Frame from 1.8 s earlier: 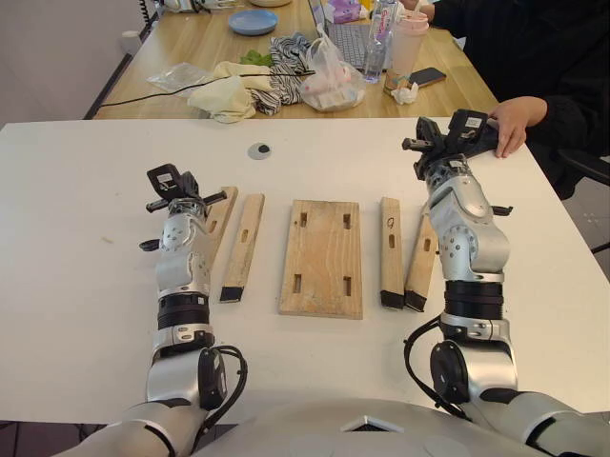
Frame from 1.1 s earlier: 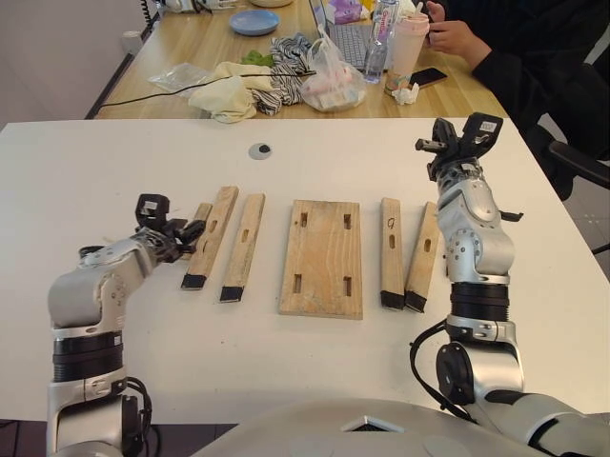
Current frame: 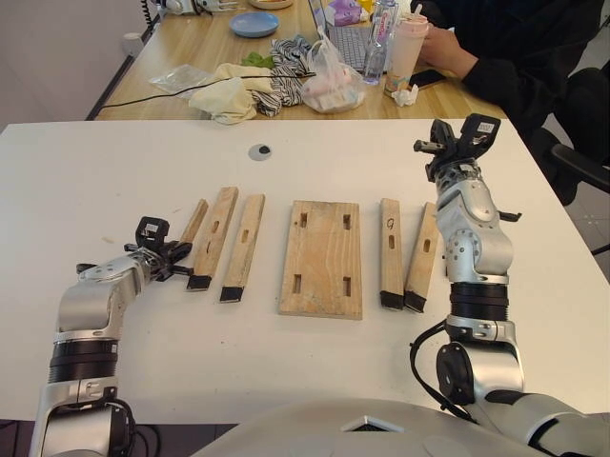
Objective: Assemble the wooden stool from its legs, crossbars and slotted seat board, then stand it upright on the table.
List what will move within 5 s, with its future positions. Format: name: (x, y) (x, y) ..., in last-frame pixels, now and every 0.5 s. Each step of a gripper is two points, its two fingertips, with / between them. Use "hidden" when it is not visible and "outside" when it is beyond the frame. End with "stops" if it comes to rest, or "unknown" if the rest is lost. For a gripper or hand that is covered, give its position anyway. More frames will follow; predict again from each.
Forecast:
plain wooden crossbar: (188, 228) (202, 116) (315, 128) (320, 134) (324, 140) (330, 139) (425, 134) (452, 161) (472, 220) (466, 222) (477, 217)
left gripper: (180, 242)/(192, 246) (184, 127)/(193, 138) (287, 133)/(291, 152) (292, 140)/(297, 157) (298, 146)/(302, 163) (301, 147)/(309, 163) (236, 138)/(244, 144) (148, 132)/(152, 132) (132, 149)/(136, 149) (140, 144)/(144, 144) (142, 144)/(147, 144)
right gripper: (436, 120)/(440, 120) (372, 124)/(376, 122) (338, 126)/(353, 116) (339, 125)/(353, 119) (340, 123)/(353, 122) (353, 110)/(361, 110) (443, 111)/(452, 113) (464, 138)/(472, 140) (485, 198)/(494, 200) (482, 201)/(490, 203) (494, 196)/(502, 199)

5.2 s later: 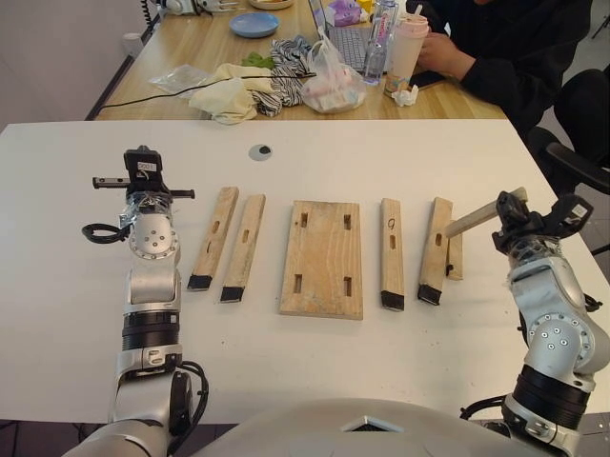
plain wooden crossbar: (486, 212) (476, 220) (470, 220) (466, 219) (444, 215) (446, 215) (447, 189) (441, 65) (446, 64) (453, 93) (446, 117)
wooden leg with black tip: (436, 250) (435, 250) (435, 250) (437, 248) (426, 244) (430, 244) (427, 223) (396, 117) (376, 103) (359, 113) (349, 141)
left gripper: (141, 146)/(146, 146) (139, 146)/(144, 146) (140, 146)/(145, 146) (147, 134)/(152, 134) (147, 134)/(152, 134) (137, 141)/(142, 141) (144, 131)/(149, 131) (219, 59)/(224, 55) (265, 66)/(272, 62) (304, 93)/(313, 91) (324, 103)/(332, 106)
right gripper: (502, 192)/(511, 195) (492, 199)/(500, 202) (485, 199)/(493, 202) (477, 200)/(484, 204) (447, 198)/(457, 202) (434, 230)/(452, 228) (420, 236)/(444, 229) (402, 138)/(423, 133) (393, 146)/(410, 133) (385, 179)/(398, 158) (382, 206)/(390, 179)

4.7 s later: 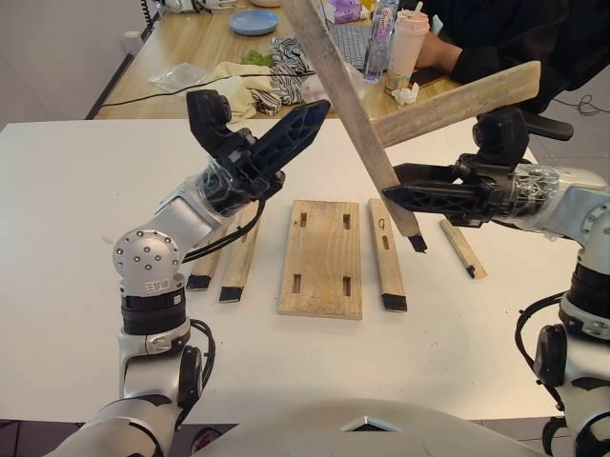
plain wooden crossbar: (456, 105) (440, 126) (429, 142) (411, 178) (366, 261) (356, 278) stops
wooden leg with black tip: (353, 116) (347, 158) (344, 191) (321, 174) (267, 142) (279, 175) (326, 177) (325, 185) (330, 203) (335, 220) (338, 230)
left gripper: (319, 104)/(330, 102) (327, 103)/(333, 109) (332, 102)/(336, 109) (295, 72)/(293, 69) (221, 15)/(199, 10) (267, 90)/(276, 87) (338, 85)/(345, 92) (326, 95)/(334, 101) (276, 109)/(292, 110) (226, 124)/(250, 120) (193, 139)/(220, 131)
right gripper: (382, 192)/(393, 168) (382, 215)/(388, 187) (383, 232)/(385, 201) (386, 220)/(386, 191) (385, 201)/(378, 171) (353, 233)/(361, 208) (334, 239)/(347, 209) (337, 236)/(349, 213) (349, 233)/(359, 209) (361, 231)/(369, 205) (388, 254)/(386, 222)

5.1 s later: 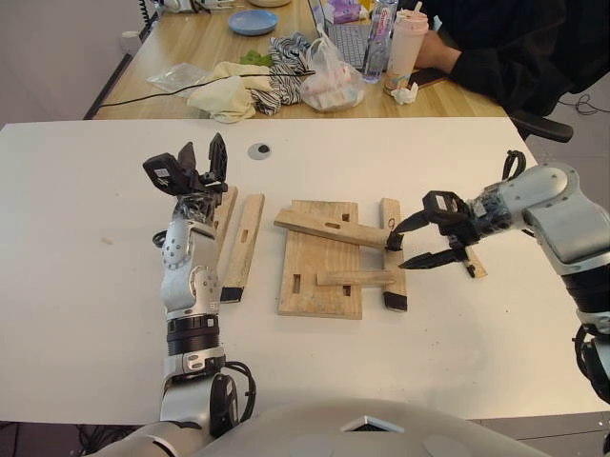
plain wooden crossbar: (356, 278) (356, 278) (352, 266) (352, 194) (337, 192) (328, 204) (325, 203) (302, 164) (313, 185) (326, 207) (327, 206)
left gripper: (191, 142)/(218, 133) (206, 135)/(234, 128) (215, 133)/(244, 127) (299, 142)/(335, 167) (335, 161)/(360, 189) (337, 179)/(353, 197) (343, 186)/(348, 198) (309, 150)/(318, 152) (327, 171)/(334, 175) (347, 193)/(351, 201) (346, 191)/(351, 201)
right gripper: (398, 267)/(392, 231) (379, 286)/(377, 262) (370, 272)/(369, 255) (372, 193)/(366, 176) (352, 180)/(347, 169) (341, 186)/(337, 177) (339, 187)/(335, 179) (386, 136)/(395, 102) (371, 135)/(380, 116) (347, 147)/(353, 143) (335, 153)/(341, 148)

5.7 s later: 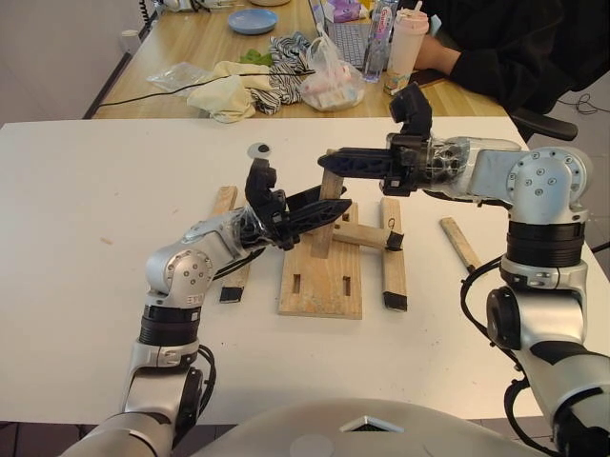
plain wooden crossbar: (328, 204) (334, 189) (337, 196) (335, 201) (339, 215) (335, 218) (338, 221) (338, 221) (339, 222) (342, 215) (346, 163)
wooden leg with black tip: (338, 230) (338, 230) (338, 230) (340, 233) (343, 240) (342, 241) (344, 243) (343, 244) (343, 247) (340, 243) (322, 207)
left gripper: (343, 188)/(352, 202) (297, 152)/(304, 161) (285, 171)/(291, 173) (294, 212)/(300, 216) (296, 220)/(301, 225) (301, 207)/(306, 211) (303, 216)/(308, 220) (300, 217)/(306, 221) (299, 216)/(305, 220) (297, 208)/(302, 212) (278, 166)/(272, 167)
right gripper: (317, 162)/(325, 155) (326, 156)/(333, 148) (331, 171)/(337, 164) (328, 180)/(333, 172) (330, 201)/(335, 192) (323, 206)/(328, 198) (328, 210)/(334, 202) (328, 210)/(333, 202) (338, 233)/(345, 224) (349, 264)/(362, 242) (344, 235)/(356, 211)

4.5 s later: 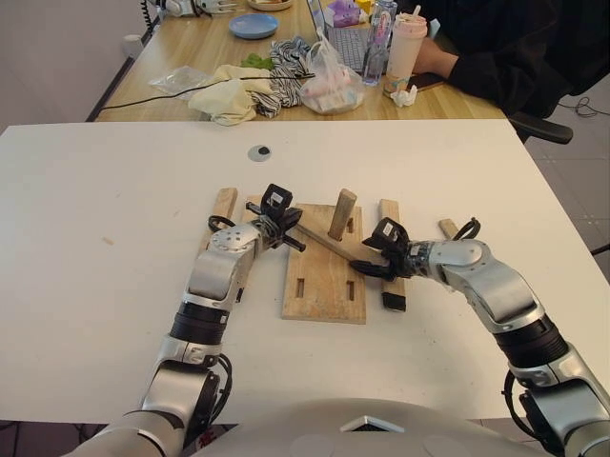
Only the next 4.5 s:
plain wooden crossbar: (342, 215) (346, 163) (350, 111) (355, 59) (348, 61) (319, 81) (329, 182) (331, 217) (332, 227) (337, 238)
wooden leg with black tip: (340, 243) (322, 207) (303, 170) (285, 134) (274, 129) (238, 120) (267, 193) (274, 217) (276, 224) (278, 231)
left gripper: (297, 208)/(302, 212) (278, 166)/(272, 167) (259, 123)/(242, 122) (239, 81)/(213, 77) (218, 58)/(199, 55) (193, 38)/(183, 35) (248, 126)/(257, 138) (267, 156)/(275, 171) (275, 166)/(281, 182) (283, 179)/(286, 203)
right gripper: (349, 264)/(362, 242) (344, 235)/(356, 211) (339, 207)/(350, 181) (335, 179)/(344, 150) (337, 188)/(346, 162) (357, 195)/(362, 181) (413, 144)/(416, 141) (411, 152)/(413, 148) (408, 160)/(411, 157) (401, 167)/(404, 163)

